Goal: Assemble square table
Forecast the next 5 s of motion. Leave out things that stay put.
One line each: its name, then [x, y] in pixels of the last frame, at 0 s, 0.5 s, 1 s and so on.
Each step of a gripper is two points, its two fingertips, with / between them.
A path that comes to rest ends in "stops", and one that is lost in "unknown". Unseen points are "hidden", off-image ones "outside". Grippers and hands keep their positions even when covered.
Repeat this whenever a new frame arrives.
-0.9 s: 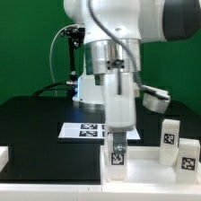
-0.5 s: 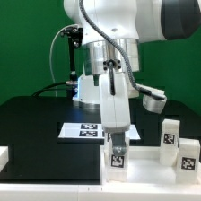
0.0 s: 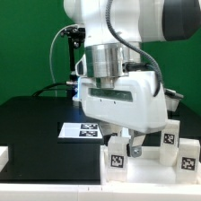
white table leg with tags: [117, 160] [117, 160] [117, 159] [117, 159] [115, 156] [114, 157] [113, 158] [113, 158] [114, 158] [115, 159] [116, 160]
gripper: [111, 145]/[132, 154] [104, 148]/[141, 153] [114, 149]/[130, 152] [123, 150]/[131, 153] [129, 148]/[128, 151] [118, 148]/[126, 154] [104, 148]/[131, 154] [102, 149]/[132, 153] [110, 150]/[121, 153] [119, 149]/[118, 154] [121, 150]/[115, 156]

